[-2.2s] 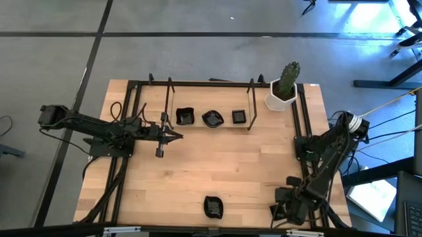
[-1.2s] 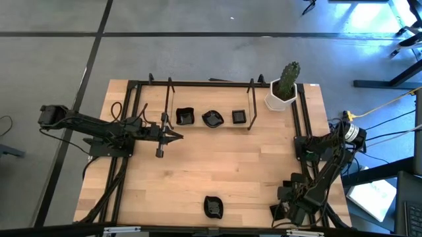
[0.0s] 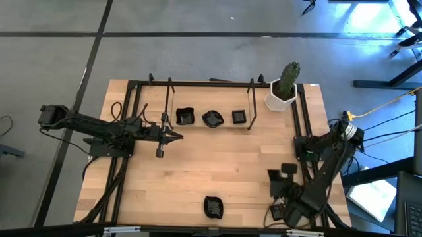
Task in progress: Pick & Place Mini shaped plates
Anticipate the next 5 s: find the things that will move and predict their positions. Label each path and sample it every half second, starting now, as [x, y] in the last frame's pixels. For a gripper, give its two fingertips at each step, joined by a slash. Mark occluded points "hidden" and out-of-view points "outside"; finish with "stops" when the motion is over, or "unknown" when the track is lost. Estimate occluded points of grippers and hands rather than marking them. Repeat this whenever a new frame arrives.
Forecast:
small square black plate: [276, 176] [245, 143] [239, 117] stops
robot's right gripper: [279, 184]/[279, 184] [248, 150]/[248, 150] [240, 126]/[240, 126] [239, 120]/[239, 120] [239, 120]/[239, 120] [242, 119]/[242, 118] [243, 121]/[243, 119] [244, 120]/[244, 115] [229, 132]/[229, 132] [267, 139]/[267, 139] [269, 148]/[269, 148]

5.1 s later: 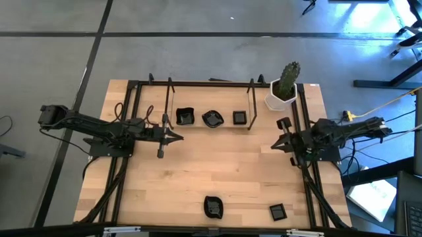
leaf-shaped black plate: [214, 207] [214, 207] [214, 207] [214, 207] [214, 207] [214, 207] [214, 207] [214, 207] [216, 201] [219, 193] [222, 158]
robot's left gripper: [184, 138]/[184, 138] [185, 144]/[185, 144] [200, 185]/[200, 186] [205, 202]/[200, 208] [209, 204]/[203, 209] [210, 203]/[204, 207] [209, 205]/[203, 208] [208, 208]/[202, 211] [210, 206]/[207, 208] [210, 204]/[210, 204] [217, 168]/[217, 168]

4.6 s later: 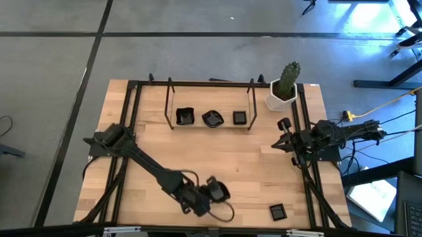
leaf-shaped black plate: [220, 192] [220, 149] [213, 119] stops
robot's left gripper: [211, 199]/[211, 199] [219, 157]/[219, 157] [214, 128]/[214, 128] [213, 127]/[213, 127] [213, 126]/[212, 130] [214, 128]/[212, 138] [194, 129]/[194, 134] [179, 132]/[179, 132] [179, 130]/[179, 130] [179, 132]/[180, 133] [179, 133]/[180, 133]
robot's right gripper: [271, 147]/[271, 147] [270, 148]/[270, 147] [270, 148]/[270, 147] [270, 148]/[270, 147] [270, 148]/[270, 147] [270, 148]/[270, 147] [270, 148]/[269, 147] [269, 148]/[268, 147] [261, 153]/[260, 152] [268, 207]/[268, 206] [275, 225]/[275, 222]

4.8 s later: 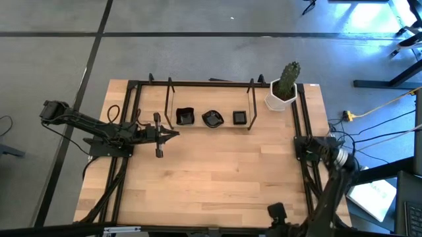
small square black plate: [278, 212] [278, 212] [278, 212] [278, 211] [274, 205] [259, 187] [238, 145] [238, 123] [239, 117] stops
robot's right gripper: [270, 229]/[270, 229] [280, 226]/[280, 220] [278, 228]/[277, 221] [281, 223]/[280, 216] [281, 218]/[281, 217] [263, 199]/[263, 199] [242, 147]/[242, 147] [241, 122]/[241, 122] [241, 122]/[241, 122] [241, 119]/[241, 119] [241, 117]/[241, 116]

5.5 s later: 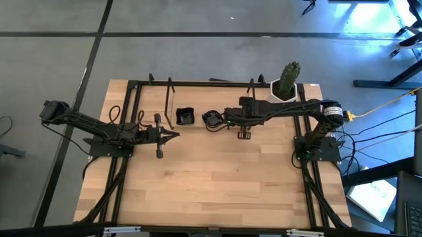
robot's left gripper: [180, 134]/[180, 134] [180, 134]/[180, 134] [180, 134]/[180, 134] [180, 134]/[180, 134] [180, 134]/[180, 134] [180, 134]/[180, 134] [180, 135]/[180, 135] [174, 133]/[174, 134] [162, 132]/[162, 132] stops
robot's right gripper: [241, 118]/[241, 118] [243, 119]/[243, 119] [242, 121]/[242, 119] [242, 122]/[242, 117] [242, 121]/[242, 117] [240, 122]/[241, 117] [224, 125]/[224, 121] [253, 133]/[253, 133] [267, 135]/[267, 135] stops

